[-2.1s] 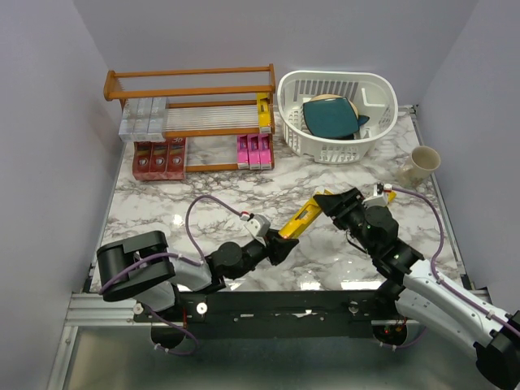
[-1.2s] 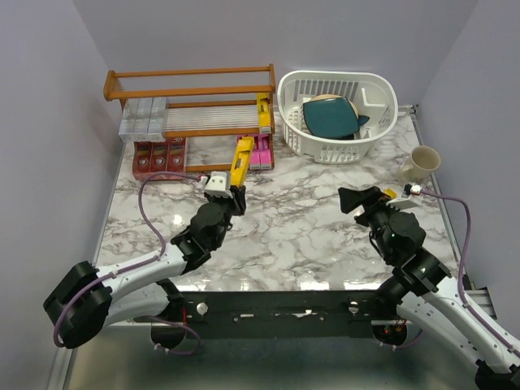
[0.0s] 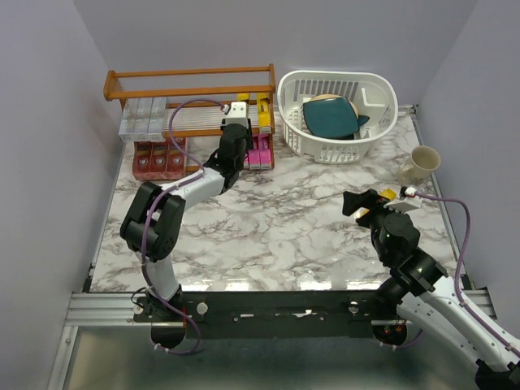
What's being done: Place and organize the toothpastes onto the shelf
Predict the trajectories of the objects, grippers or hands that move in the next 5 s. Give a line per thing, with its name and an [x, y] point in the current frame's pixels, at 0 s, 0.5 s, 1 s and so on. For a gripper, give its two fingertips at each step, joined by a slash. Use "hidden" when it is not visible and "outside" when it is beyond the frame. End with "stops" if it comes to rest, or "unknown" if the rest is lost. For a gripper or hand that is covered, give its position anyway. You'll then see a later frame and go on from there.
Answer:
yellow toothpaste box: [242, 115] [244, 114] [245, 114] [247, 114] [249, 114] stops
robot's left gripper: [236, 129]/[245, 129] [234, 125]/[249, 125] [232, 125]/[247, 125] [239, 122]/[248, 122] [243, 122]/[251, 122] [249, 123]/[263, 123] [239, 119]/[264, 119] [197, 146]/[225, 143] [175, 199]/[203, 201] [175, 202]/[203, 206] [178, 202]/[205, 207]
robot's right gripper: [347, 191]/[371, 200] [345, 192]/[369, 201] [345, 192]/[369, 200] [345, 192]/[369, 200] [344, 192]/[369, 201] [344, 192]/[368, 201] [344, 192]/[368, 201] [345, 192]/[371, 203] [368, 188]/[393, 205] [376, 193]/[397, 208] [375, 198]/[389, 207]

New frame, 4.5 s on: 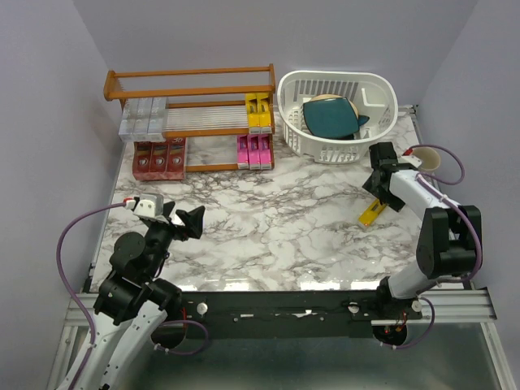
yellow toothpaste box: [378, 207] [376, 210] [365, 215] [329, 227] [328, 227] [329, 227] [323, 229] stops
robot's left gripper: [175, 202]/[203, 206] [178, 202]/[205, 207] [180, 203]/[207, 208] [180, 203]/[208, 208] [182, 203]/[209, 208] [196, 204]/[221, 211] [246, 217]/[268, 228] [289, 226]/[311, 246] [306, 232]/[325, 253] [302, 237]/[318, 255] [305, 239]/[317, 251]
robot's right gripper: [376, 193]/[397, 208] [375, 198]/[389, 207] [361, 212]/[370, 218] [320, 220]/[337, 232] [325, 208]/[345, 219] [332, 212]/[341, 216] [324, 213]/[334, 218] [322, 214]/[332, 219] stops

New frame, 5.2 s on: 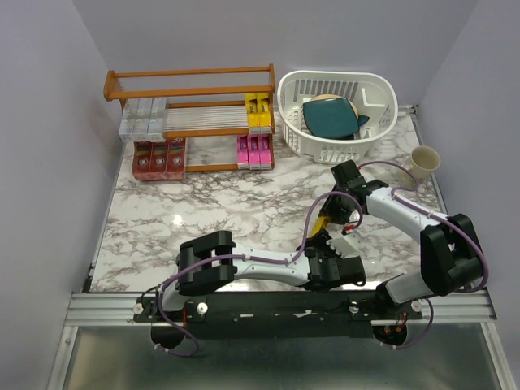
yellow toothpaste box: [319, 227] [317, 222] [298, 212] [257, 190] [219, 162] hidden hidden hidden hidden hidden hidden
robot's left gripper: [305, 241]/[316, 251] [305, 242]/[312, 249] [286, 237]/[294, 243] [247, 216]/[257, 219] [209, 187]/[220, 188] [207, 155]/[218, 155] [221, 134]/[231, 135] [228, 126]/[238, 126] [231, 125]/[244, 126] [231, 124]/[246, 124] [230, 120]/[249, 120]
robot's right gripper: [320, 215]/[329, 221] [318, 211]/[331, 220] [316, 189]/[337, 203] [329, 187]/[349, 196] [331, 189]/[353, 193] [335, 191]/[357, 195] stops

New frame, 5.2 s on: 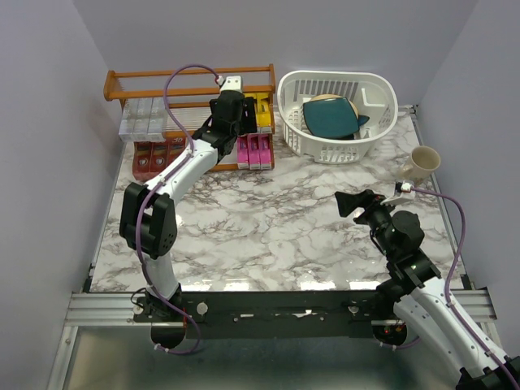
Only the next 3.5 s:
robot's left gripper: [228, 120]/[250, 119] [234, 121]/[256, 119] [239, 121]/[261, 118] [228, 120]/[251, 115] [234, 118]/[256, 113] [234, 117]/[259, 113] [188, 113]/[219, 110] [121, 182]/[154, 175]
robot's right gripper: [337, 192]/[359, 195] [338, 192]/[359, 195] [338, 191]/[360, 195] [338, 191]/[360, 195] [338, 191]/[360, 195] [338, 191]/[360, 195] [349, 188]/[372, 192] [376, 185]/[403, 191]

